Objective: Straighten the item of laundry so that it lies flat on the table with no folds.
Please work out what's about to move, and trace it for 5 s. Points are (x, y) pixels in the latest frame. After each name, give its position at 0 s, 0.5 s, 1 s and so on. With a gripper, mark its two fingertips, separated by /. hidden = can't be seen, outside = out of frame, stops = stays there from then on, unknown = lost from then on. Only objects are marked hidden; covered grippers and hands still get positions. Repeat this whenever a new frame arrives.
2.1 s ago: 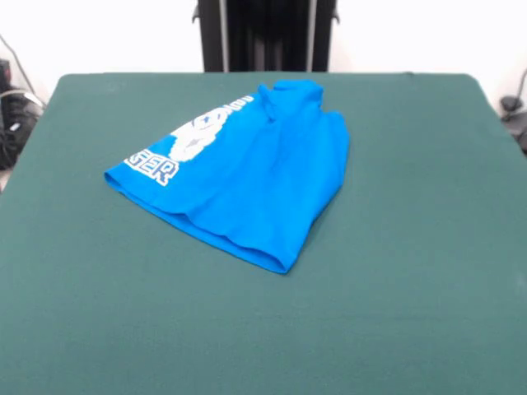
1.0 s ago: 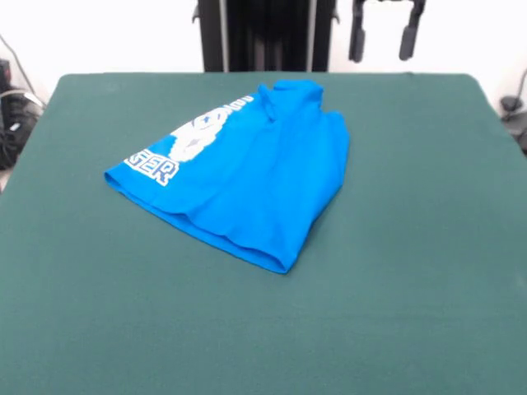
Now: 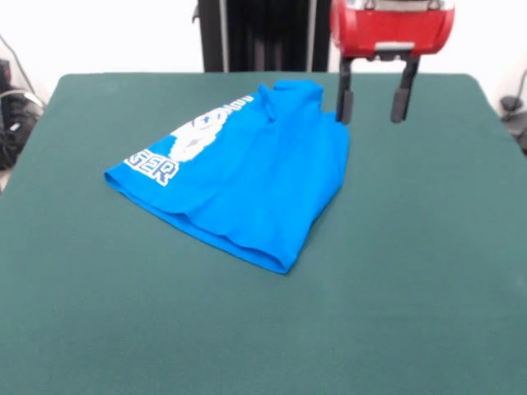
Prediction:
gripper: (398, 121)/(357, 121) (359, 130)/(319, 128) (315, 124)/(275, 120) (285, 126)/(245, 120) (267, 143)/(229, 137) (253, 152)/(216, 145) (244, 167)/(208, 160) (246, 180)/(211, 174) (244, 178)/(210, 172) (222, 180)/(189, 173) (218, 192)/(187, 185)

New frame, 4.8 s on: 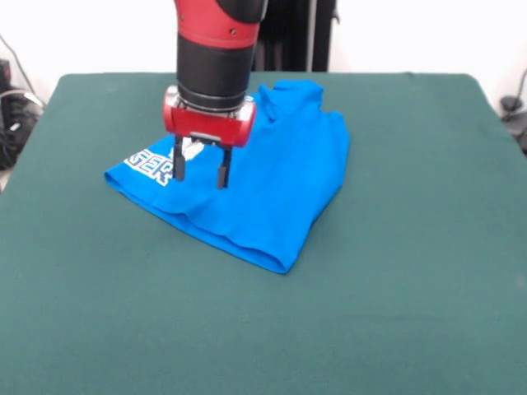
gripper: (216, 187)/(184, 180) (218, 197)/(187, 190) (218, 197)/(187, 190) (219, 197)/(188, 191) (224, 201)/(194, 195) (224, 202)/(194, 196) (222, 204)/(192, 198) (220, 206)/(190, 200) (218, 209)/(187, 203) (213, 214)/(182, 207) (213, 214)/(182, 207)

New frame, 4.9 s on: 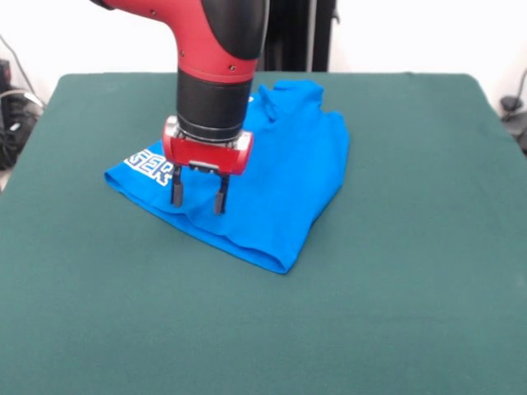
gripper: (213, 214)/(182, 207) (213, 214)/(182, 207) (213, 214)/(182, 207) (213, 214)/(182, 207) (212, 213)/(181, 206) (208, 211)/(176, 204) (207, 212)/(174, 204) stops

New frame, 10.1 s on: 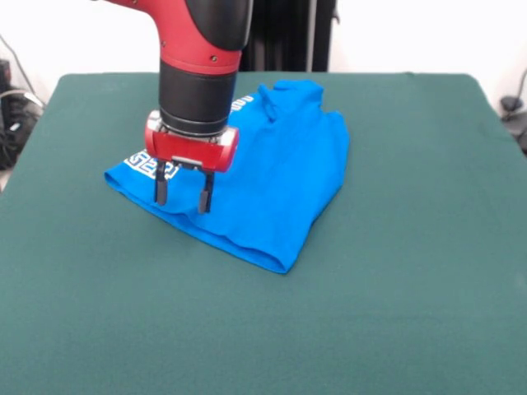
gripper: (198, 213)/(166, 205) (192, 213)/(170, 208) (181, 213)/(181, 213) (186, 214)/(177, 212) (198, 217)/(166, 209) (199, 217)/(167, 209) (202, 216)/(170, 209) (205, 213)/(174, 206) (208, 212)/(177, 205) (210, 212)/(180, 205) (199, 209)/(199, 209)

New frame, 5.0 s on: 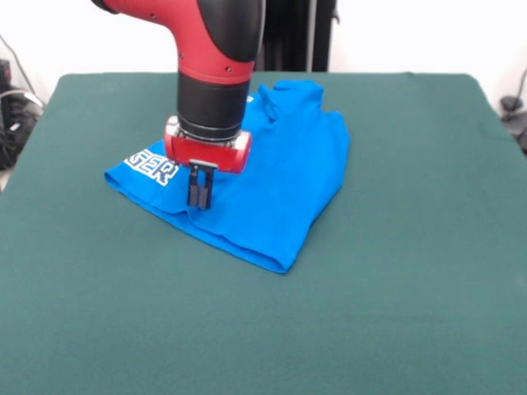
blue printed T-shirt: (247, 173) (247, 173) (247, 173) (249, 173) (247, 170) (245, 160) (227, 128) (216, 116) (163, 110) (84, 104) (39, 93)
gripper: (199, 208)/(198, 208) (199, 211)/(199, 211) (200, 206)/(200, 206) (216, 167)/(216, 167) (212, 132)/(212, 132) (210, 83)/(210, 83) (210, 16)/(210, 16) outside outside outside outside

